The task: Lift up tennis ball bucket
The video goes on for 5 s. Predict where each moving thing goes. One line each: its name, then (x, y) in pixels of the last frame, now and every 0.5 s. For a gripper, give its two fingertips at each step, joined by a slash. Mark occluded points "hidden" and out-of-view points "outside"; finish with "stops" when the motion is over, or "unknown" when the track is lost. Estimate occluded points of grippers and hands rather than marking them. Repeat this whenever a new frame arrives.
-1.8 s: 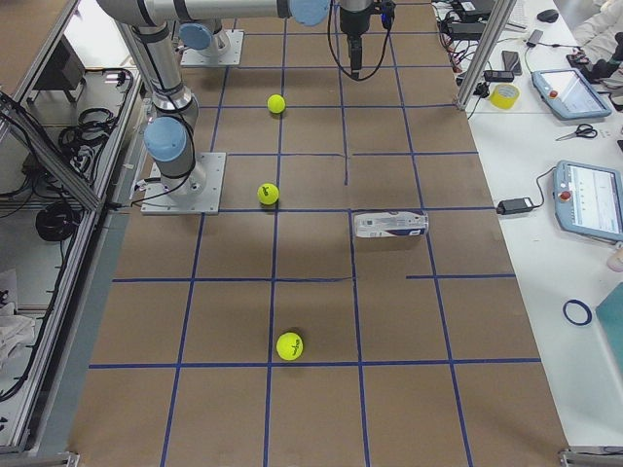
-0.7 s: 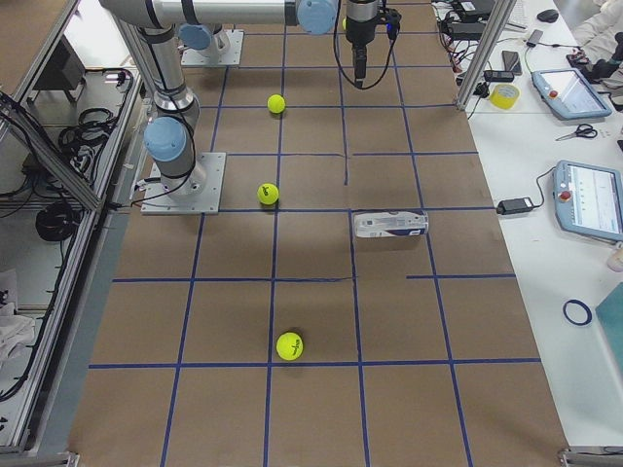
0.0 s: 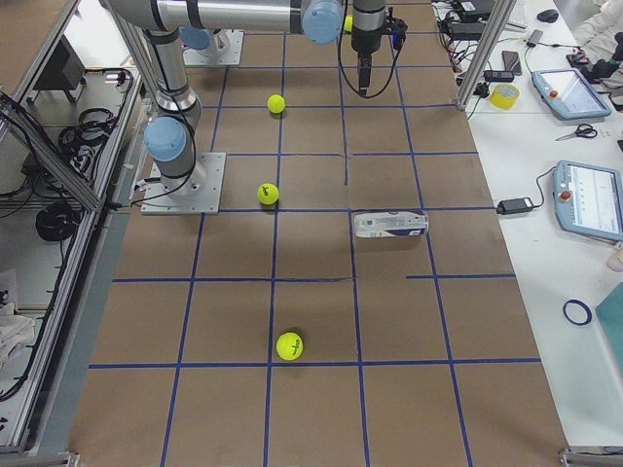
robot's right gripper: (363, 75)/(363, 95) (387, 99)/(383, 120) (405, 118)/(396, 139) (409, 144)/(399, 164) (409, 134)/(403, 156) (407, 138)/(403, 159) (414, 175)/(415, 197) (415, 202)/(419, 225) (410, 212)/(415, 234) (414, 217)/(420, 239) (412, 219)/(418, 239)

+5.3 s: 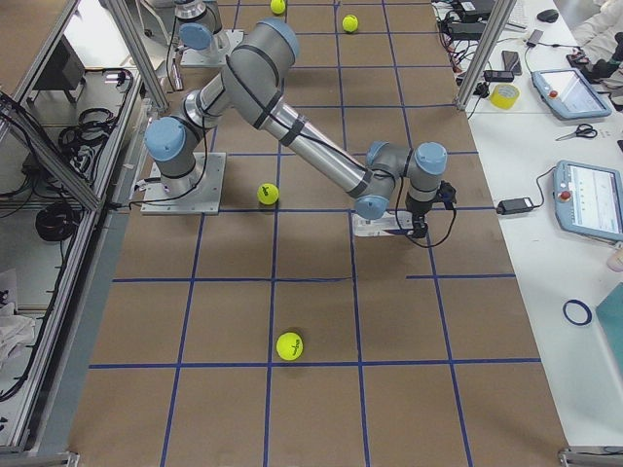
clear tennis ball can with white label: (389, 224) (390, 196) (391, 168) (392, 143) (393, 125) (388, 102) (381, 95) (377, 93) (374, 92) stops
robot's right gripper: (410, 220)/(415, 236) (416, 204)/(422, 219) (417, 169)/(426, 182) (408, 128)/(422, 138) (398, 107)/(415, 112) (380, 86)/(396, 85) (367, 78)/(382, 74) (361, 75)/(379, 71) (362, 71)/(384, 68) (365, 70)/(388, 71) (367, 61)/(393, 67)

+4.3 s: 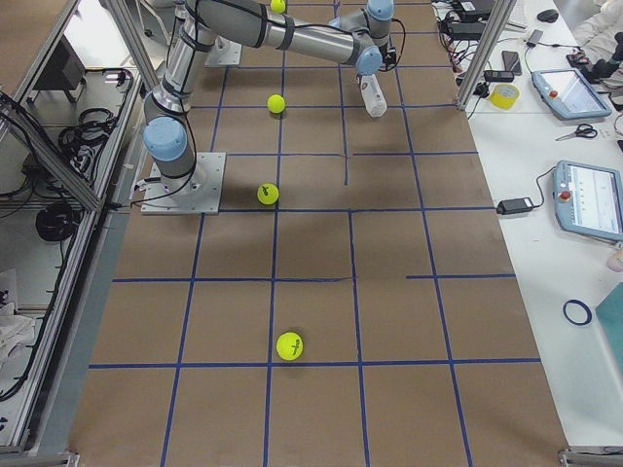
robot's left gripper: outside outside (338, 2)/(340, 14) (355, 30)/(360, 39) (365, 49)/(371, 52) (363, 63)/(371, 63) (363, 71)/(369, 69) (365, 72)/(372, 69) stops
robot's right gripper: (362, 70)/(385, 69) (367, 64)/(393, 68) (367, 64)/(393, 75) (365, 56)/(390, 69) (367, 54)/(391, 70) (369, 55)/(391, 73) (370, 58)/(391, 76) (373, 59)/(391, 79) (375, 63)/(383, 85) (368, 51)/(372, 72) (366, 50)/(369, 70)

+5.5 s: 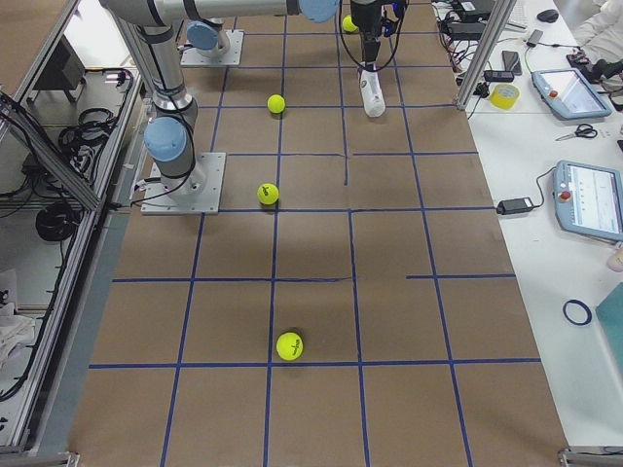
clear tennis ball can with white label: (372, 91) (370, 84) (372, 75) (375, 64) stops
robot's left gripper: (370, 71)/(371, 70) (373, 63)/(373, 63) (374, 49)/(374, 49) (376, 42)/(376, 42) (376, 42)/(376, 42) (373, 48)/(373, 48) (374, 48)/(374, 48) (373, 47)/(373, 47) (373, 47)/(373, 47) (375, 32)/(377, 42) (370, 0)/(371, 14)

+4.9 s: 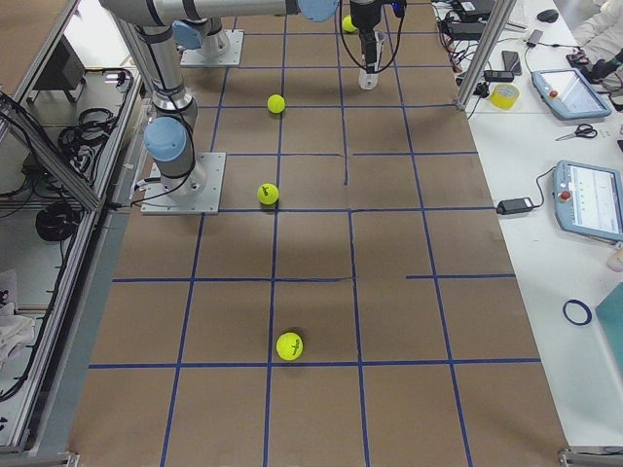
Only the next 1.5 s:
robot's left gripper: (373, 7)/(375, 20) outside/(346, 3) outside outside

